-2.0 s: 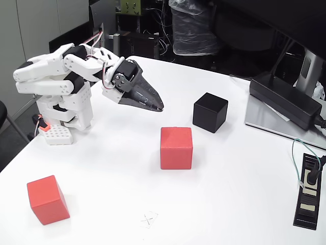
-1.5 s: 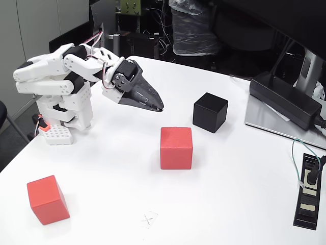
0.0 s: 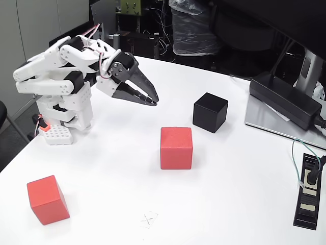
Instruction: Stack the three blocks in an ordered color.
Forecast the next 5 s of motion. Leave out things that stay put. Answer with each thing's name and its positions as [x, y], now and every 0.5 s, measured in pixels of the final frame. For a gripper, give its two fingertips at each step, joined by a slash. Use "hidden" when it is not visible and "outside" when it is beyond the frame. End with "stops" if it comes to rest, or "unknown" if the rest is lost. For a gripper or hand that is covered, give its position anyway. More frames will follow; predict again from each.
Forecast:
red cube: [48, 200] [48, 200] [48, 200] [48, 200] [48, 200] [48, 200] [42, 203] [40, 206] [46, 209] [79, 194] [133, 156]
gripper: [158, 105]/[159, 104] [159, 86]/[159, 86] [140, 138]/[141, 137] [73, 177]/[104, 168] [25, 178]/[67, 169] [15, 188]/[52, 179] [15, 199]/[51, 193] [16, 201]/[43, 198] [26, 206]/[52, 201] [49, 198]/[83, 193] [110, 154]/[145, 139]

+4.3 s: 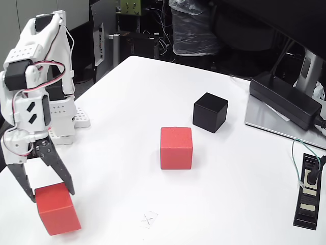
red cube: [58, 209] [111, 171] [149, 118] [162, 103] [170, 117] [175, 122] [176, 122] [178, 125] stops
gripper: [34, 204]/[63, 199] [87, 173]/[123, 162] [131, 120]/[161, 105] [146, 102]/[174, 89] [153, 115]/[181, 105] [158, 120]/[186, 111] [158, 120]/[187, 110] [158, 119]/[195, 106] [153, 89]/[188, 69] [158, 78]/[182, 60] [188, 96]/[204, 77]

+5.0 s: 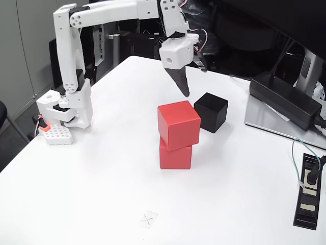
black cube: [210, 112] [210, 112] [210, 114] [210, 115] [208, 89] [205, 63] [198, 57] [186, 70] [173, 82] [169, 86] [170, 89]
gripper: [188, 96]/[204, 77] [199, 115]/[213, 98] [202, 123]/[216, 106] [206, 123]/[219, 110] [212, 105]/[225, 91] [207, 77]/[220, 62] [193, 68]/[211, 51] [175, 74]/[203, 56] [154, 93]/[183, 77] [154, 96]/[183, 80] [154, 97]/[183, 82]

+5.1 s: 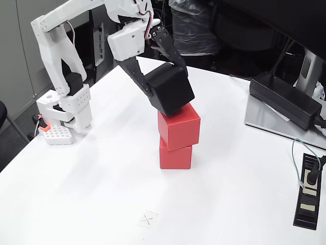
gripper: [154, 97]/[183, 82] [154, 98]/[183, 83] [154, 98]/[183, 82] [155, 100]/[188, 83] [154, 100]/[187, 83] [140, 60]/[159, 45] [122, 23]/[123, 22] [144, 68]/[144, 68] [142, 100]/[142, 99] [136, 127]/[136, 126] [141, 135]/[141, 135]

